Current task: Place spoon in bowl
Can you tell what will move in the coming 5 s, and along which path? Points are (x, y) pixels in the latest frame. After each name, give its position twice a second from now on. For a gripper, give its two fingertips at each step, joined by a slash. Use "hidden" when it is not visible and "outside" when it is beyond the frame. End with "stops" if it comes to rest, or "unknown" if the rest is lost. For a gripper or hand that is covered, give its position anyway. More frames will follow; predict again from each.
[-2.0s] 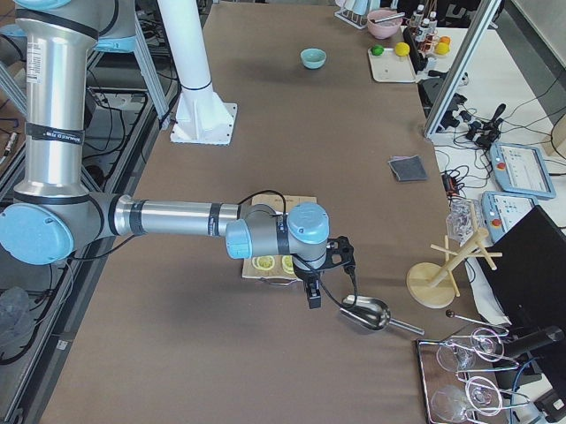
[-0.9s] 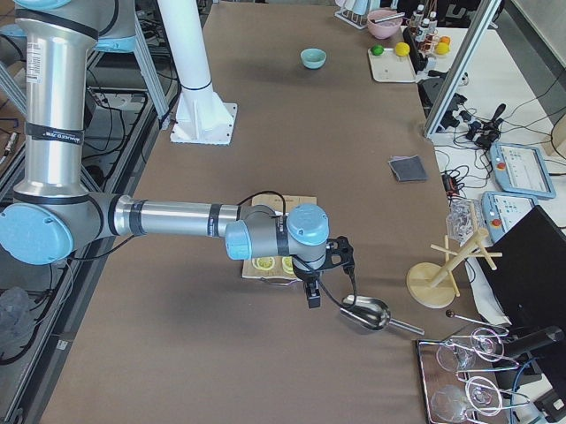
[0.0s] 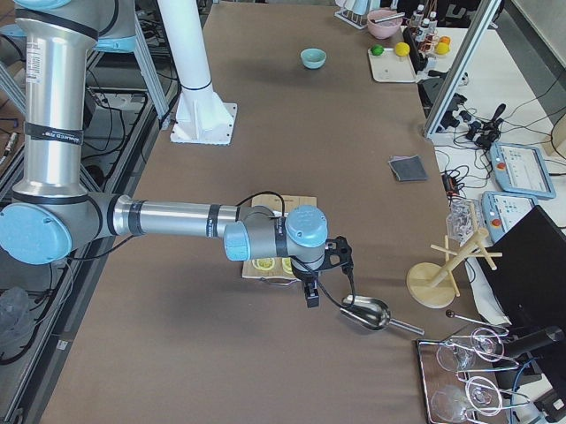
light green bowl: (313, 58) (313, 58) (313, 58) (313, 58) (313, 58) (313, 58) (313, 58) (313, 58) (313, 62) (315, 74) (313, 88)
robot's left gripper: outside outside outside outside (313, 6)/(311, 12) (315, 31)/(314, 38) (313, 44)/(312, 52) (310, 50)/(308, 57) (308, 55)/(308, 56) (312, 62)/(313, 62) (306, 85)/(306, 85)
robot's right gripper: (304, 270)/(310, 300) (304, 267)/(310, 297) (302, 263)/(308, 293) (303, 258)/(311, 288) (305, 252)/(316, 280) (305, 248)/(316, 276) (304, 248)/(315, 276) (304, 248)/(314, 276) (305, 243)/(315, 272) (308, 210)/(313, 237) (299, 190)/(302, 212)

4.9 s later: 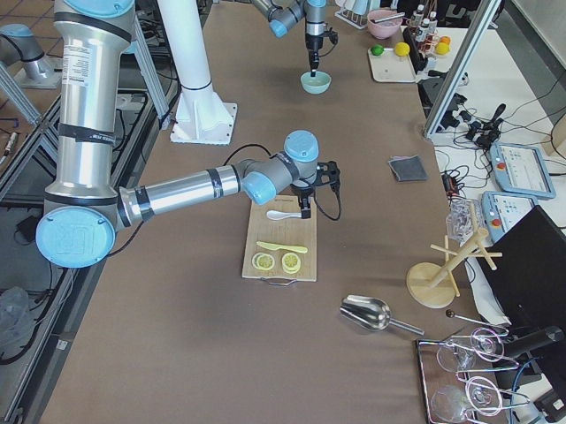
light green bowl: (316, 82) (305, 104) (300, 117) (301, 124) stops
white spoon: (286, 216) (286, 216) (286, 216) (286, 216) (286, 216) (286, 216) (290, 198) (295, 171) (299, 146) (302, 122) (304, 123)
robot's left gripper: (310, 77)/(310, 78) (297, 101)/(297, 101) (296, 114)/(296, 114) (296, 116)/(296, 119) (295, 109)/(296, 118) (295, 104)/(297, 114) (299, 89)/(300, 99) (308, 60)/(307, 70) (315, 37)/(312, 46) (316, 29)/(312, 38) (316, 28)/(313, 36)
robot's right gripper: (302, 192)/(306, 216) (291, 190)/(295, 211) (291, 194)/(295, 213) (292, 201)/(295, 219) (293, 207)/(295, 222) (293, 211)/(294, 220) (294, 205)/(295, 209) (304, 161)/(304, 164) (303, 124)/(303, 127) (308, 117)/(308, 120) (310, 120)/(309, 123)

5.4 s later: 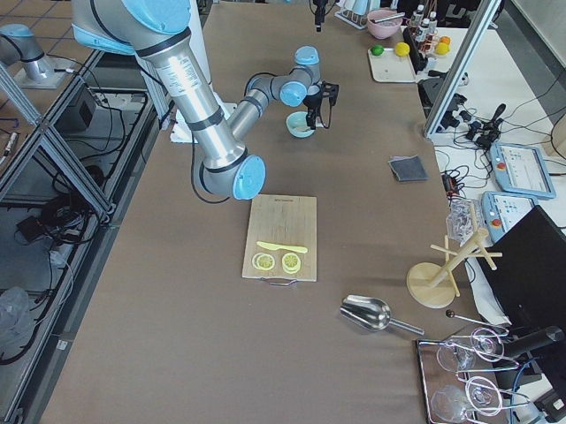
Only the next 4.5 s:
robot's left gripper: (318, 24)/(315, 33) (319, 2)/(314, 11) outside outside outside stops
robot's right gripper: (317, 117)/(314, 129) (316, 147)/(315, 167) (314, 208)/(319, 233) (310, 250)/(318, 279) (303, 264)/(309, 295) (301, 263)/(307, 294) (301, 263)/(307, 294) (302, 263)/(307, 294) (301, 265)/(307, 297) (299, 270)/(304, 301)

